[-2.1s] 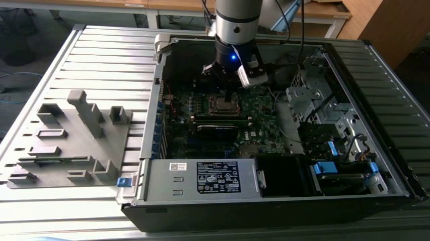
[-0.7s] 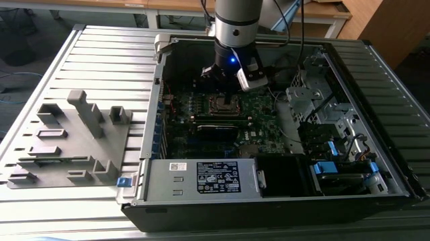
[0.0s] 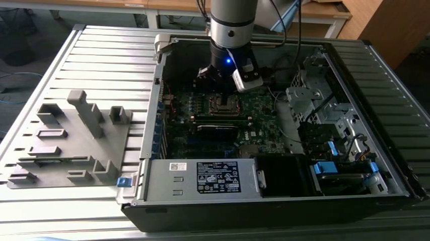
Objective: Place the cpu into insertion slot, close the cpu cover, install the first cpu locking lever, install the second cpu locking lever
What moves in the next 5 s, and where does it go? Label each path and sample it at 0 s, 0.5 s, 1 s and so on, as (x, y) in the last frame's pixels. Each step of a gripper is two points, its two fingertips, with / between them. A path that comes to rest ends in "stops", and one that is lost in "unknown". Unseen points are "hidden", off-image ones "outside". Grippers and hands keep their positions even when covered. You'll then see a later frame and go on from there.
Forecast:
gripper: (226, 101)/(226, 101) (225, 102)/(225, 102) (223, 104)/(222, 104) (220, 105)/(220, 105) (220, 105)/(220, 105) (219, 105)/(219, 105) (219, 105)/(219, 105) (219, 106)/(219, 106) stops

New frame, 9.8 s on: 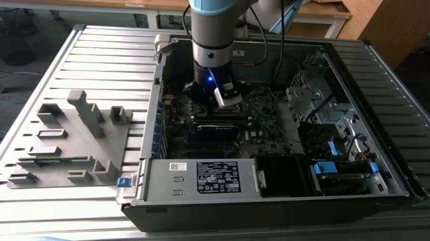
gripper: (214, 111)/(214, 111) (214, 110)/(213, 110) (213, 109)/(213, 109) (212, 109)/(212, 109) (211, 109)/(211, 109) (210, 110)/(210, 110) (210, 110)/(209, 110) (209, 111)/(209, 111) (210, 109)/(209, 109) (210, 106)/(209, 106) (210, 103)/(210, 103)

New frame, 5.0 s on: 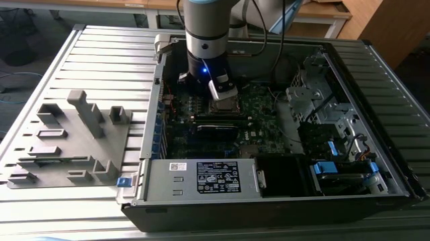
gripper: (210, 103)/(210, 103) (210, 101)/(210, 101) (213, 101)/(213, 101) (219, 101)/(219, 101) (226, 101)/(226, 101) (229, 100)/(229, 100) (229, 98)/(229, 98) (229, 96)/(229, 96) stops

